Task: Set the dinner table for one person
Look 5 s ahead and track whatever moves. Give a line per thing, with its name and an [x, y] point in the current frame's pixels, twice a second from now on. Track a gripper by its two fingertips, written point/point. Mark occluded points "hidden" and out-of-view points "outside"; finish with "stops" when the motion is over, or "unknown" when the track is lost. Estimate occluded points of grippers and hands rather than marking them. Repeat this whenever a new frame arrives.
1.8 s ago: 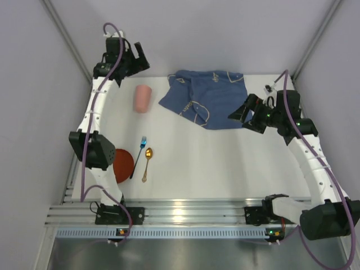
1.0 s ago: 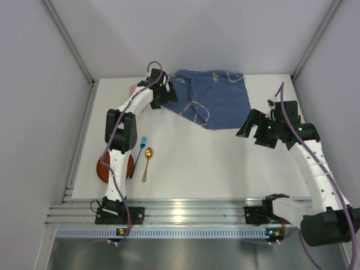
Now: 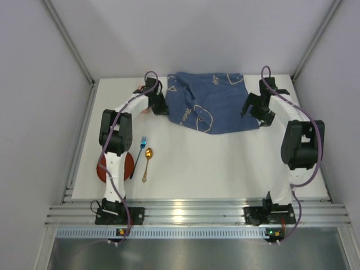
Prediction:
blue cloth placemat: [211, 102] [210, 103] [205, 109] [209, 125] [212, 131] stops
gold spoon: [147, 163] [147, 163] [147, 163] [147, 163] [147, 163] [147, 163] [149, 163] [168, 124] [194, 115] [215, 115] [236, 115]
robot's left gripper: [168, 113]/[168, 113] [167, 119]/[167, 119] [159, 131]/[159, 131] [156, 152]/[165, 149] [142, 151]/[159, 146] [141, 169]/[150, 167] [149, 166]/[149, 166] [164, 120]/[164, 120] [195, 117]/[195, 117] [199, 118]/[199, 118] [162, 131]/[180, 129]
robot's right gripper: [243, 117]/[259, 125] [253, 124]/[259, 127] [258, 136]/[258, 136] [267, 153]/[267, 153] [265, 148]/[277, 155] [264, 148]/[275, 154] [262, 149]/[268, 152] [200, 134]/[213, 136] [186, 131]/[198, 134] [192, 134]/[192, 134] [230, 131]/[230, 131]

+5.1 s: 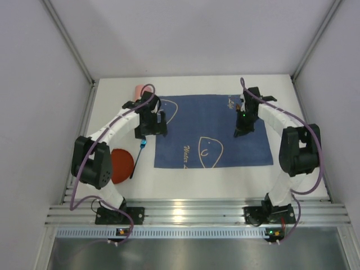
pink cup: [142, 98] [145, 98] [144, 98] [141, 98] [140, 98] [142, 98] [143, 98] [143, 98] [142, 98] [141, 98] [163, 103]
gold spoon: [240, 118] [254, 134] stops
blue fork: [138, 156] [138, 156] [138, 156] [142, 156] [148, 124] [175, 132] [170, 141] stops
robot's left gripper: [147, 139]/[165, 136] [136, 147]/[154, 147] [140, 151]/[149, 150] [142, 150]/[142, 150] [145, 119]/[145, 119] [174, 126]/[174, 126] [160, 127]/[178, 128] [135, 102]/[152, 103] [133, 106]/[149, 107] [134, 105]/[147, 104] [161, 107]/[172, 106]
robot's right gripper: [235, 136]/[235, 136] [247, 146]/[264, 149] [251, 143]/[270, 146] [253, 142]/[272, 145] [251, 136]/[269, 142] [252, 148]/[270, 154] [252, 151]/[271, 157] [252, 152]/[271, 159] [251, 146]/[269, 152] [248, 139]/[267, 145] [220, 109]/[234, 114]

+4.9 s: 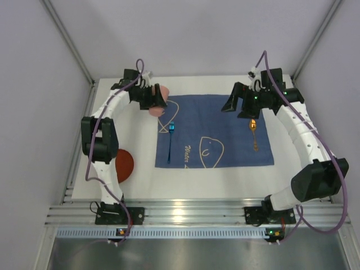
pink cup: [159, 101] [192, 117] [197, 125] [201, 123] [197, 110] [173, 93] [159, 80] [158, 77] [158, 79] [160, 86] [167, 91]
robot's left gripper: [156, 109]/[167, 106] [191, 126]/[197, 127] [196, 134]/[202, 134] [199, 138]/[203, 138] [177, 114]/[194, 116] [138, 126]/[157, 125] [131, 114]/[148, 108] [132, 96]/[144, 86] [131, 79]/[137, 67] [148, 77]/[150, 66] [161, 84]/[165, 74]
robot's right gripper: [222, 110]/[237, 116] [208, 107]/[220, 111] [202, 115]/[212, 118] [205, 117]/[205, 117] [218, 97]/[218, 97] [228, 91]/[229, 91] [195, 93]/[205, 102] [188, 72]/[194, 84] [186, 87]/[192, 100] [193, 75]/[199, 86] [188, 82]/[192, 95]

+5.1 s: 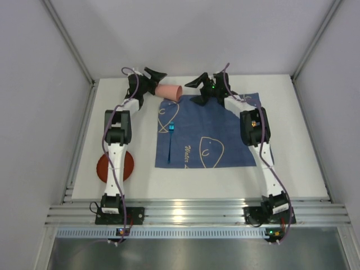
pink cup: [169, 92] [170, 93] [169, 95] [181, 86] [246, 80] [255, 102] [254, 107] [255, 106] stops
robot's left gripper: [162, 84]/[166, 74] [163, 86]/[168, 76] [164, 87]/[169, 77] [147, 72]/[155, 62] [142, 80]/[153, 70] [143, 109]/[155, 100] [140, 109]/[153, 100] [135, 114]/[150, 106] [128, 118]/[144, 111] [117, 133]/[134, 125] [122, 155]/[135, 147]
robot's right gripper: [185, 85]/[189, 98] [176, 82]/[179, 95] [173, 89]/[173, 89] [178, 78]/[178, 78] [252, 65]/[252, 65] [246, 107]/[246, 107] [249, 99]/[249, 99] [240, 102]/[249, 103] [237, 95]/[256, 99] [250, 81]/[271, 87] [248, 92]/[269, 97]

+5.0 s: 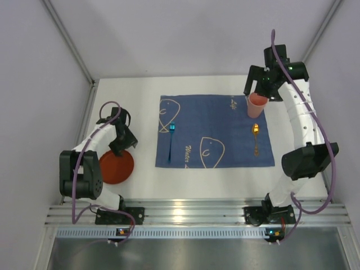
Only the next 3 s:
red plate: [115, 166] [122, 153] [144, 117] [198, 117] [211, 131] stops
robot's left gripper: [123, 155]/[134, 148] [130, 159]/[131, 159] [155, 108]/[155, 108] [225, 125]/[225, 125] [223, 130]/[240, 131] [180, 96]/[201, 96] [131, 131]/[151, 126]
robot's right gripper: [247, 94]/[268, 99] [248, 107]/[269, 112] [252, 113]/[274, 118] [259, 121]/[282, 127] [257, 126]/[279, 132] [254, 113]/[275, 117] [258, 146]/[277, 150]

